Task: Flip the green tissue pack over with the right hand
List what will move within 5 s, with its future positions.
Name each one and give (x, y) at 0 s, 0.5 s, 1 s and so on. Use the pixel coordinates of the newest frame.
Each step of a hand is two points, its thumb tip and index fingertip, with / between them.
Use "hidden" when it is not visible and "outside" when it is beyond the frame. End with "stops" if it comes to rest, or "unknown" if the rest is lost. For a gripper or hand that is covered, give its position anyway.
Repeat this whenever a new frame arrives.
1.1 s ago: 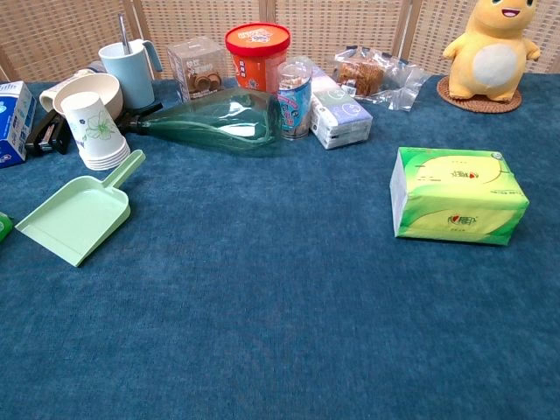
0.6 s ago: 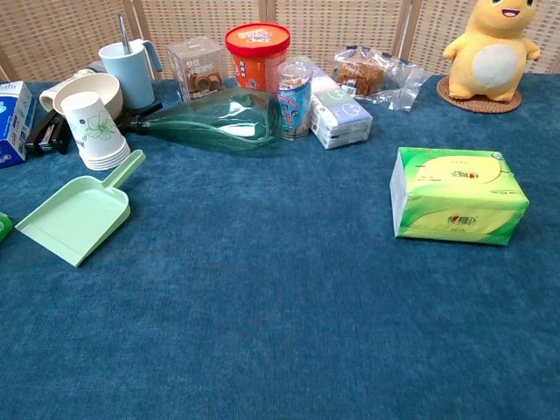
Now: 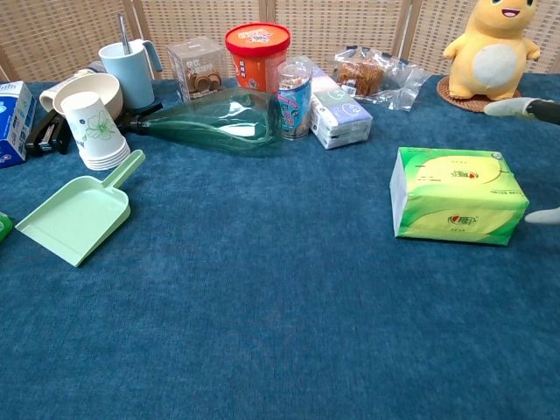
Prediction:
green tissue pack: (457, 195) (455, 195) (451, 199) (444, 210) (437, 224) (437, 225) (433, 213) (432, 212) (433, 212) (433, 220) (422, 237)
five-fingered robot hand: (527, 218)/(486, 109) (497, 217)/(462, 132) (483, 207)/(456, 161) (479, 204)/(445, 168) (470, 211)/(433, 185) (465, 204)/(425, 162) (460, 175)/(416, 104) (473, 199)/(410, 108) (463, 231)/(403, 142) (447, 230)/(406, 177) (432, 228)/(395, 186)

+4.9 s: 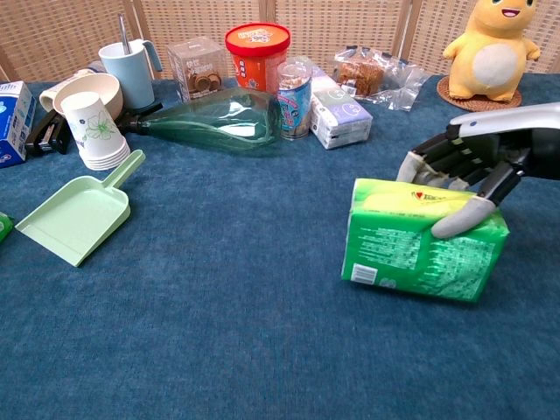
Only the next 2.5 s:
green tissue pack: (423, 239) (415, 228) (412, 213) (409, 200) stops
five-fingered robot hand: (434, 231)/(396, 187) (423, 214)/(390, 180) (424, 190)/(383, 117) (429, 142)/(396, 44) (506, 152)/(474, 31) outside

